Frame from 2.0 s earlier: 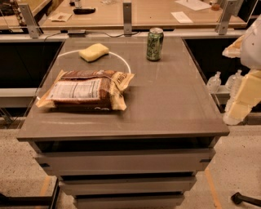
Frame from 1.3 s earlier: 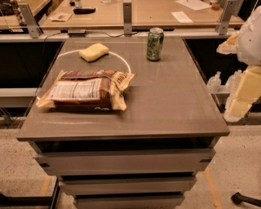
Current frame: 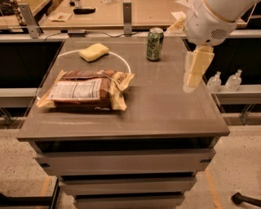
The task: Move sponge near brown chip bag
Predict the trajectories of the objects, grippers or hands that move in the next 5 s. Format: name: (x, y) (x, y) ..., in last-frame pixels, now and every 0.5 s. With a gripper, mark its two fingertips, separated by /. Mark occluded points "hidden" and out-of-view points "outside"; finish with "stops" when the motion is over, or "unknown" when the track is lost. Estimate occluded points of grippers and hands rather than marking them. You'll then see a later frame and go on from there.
robot gripper: (165, 33)/(188, 91) (160, 20)/(176, 80) (155, 17)/(171, 77) (145, 13)/(164, 73) (120, 6)/(148, 65) (102, 2)/(134, 59) (100, 2)/(126, 55) (107, 0)/(129, 47) (119, 0)/(142, 43) (115, 6)/(138, 61) (108, 17)/(128, 71)

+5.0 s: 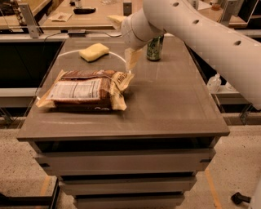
robot gripper: (108, 17)/(128, 71) (106, 13)/(124, 67) (104, 10)/(119, 65) (98, 7)/(112, 61) (93, 4)/(105, 58) (85, 7)/(101, 57) (81, 9)/(99, 58) (82, 13)/(101, 59) (83, 17)/(104, 61) stops

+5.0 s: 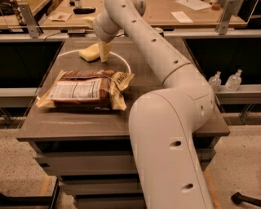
yellow sponge: (94, 53) (93, 52) (92, 52) (90, 50) (88, 49) stops
brown chip bag: (86, 90) (86, 90) (86, 90) (86, 90) (86, 90) (86, 90) (86, 90) (86, 90) (85, 91) (83, 92) (81, 93)
robot gripper: (83, 18)/(104, 62) (79, 17)/(98, 59) (75, 18)/(93, 58) (73, 29)/(87, 52) (77, 37)/(80, 40) (75, 29)/(79, 38) (73, 15)/(82, 40) (73, 10)/(98, 53) (81, 13)/(100, 61) (93, 19)/(96, 67) (105, 24)/(92, 72)

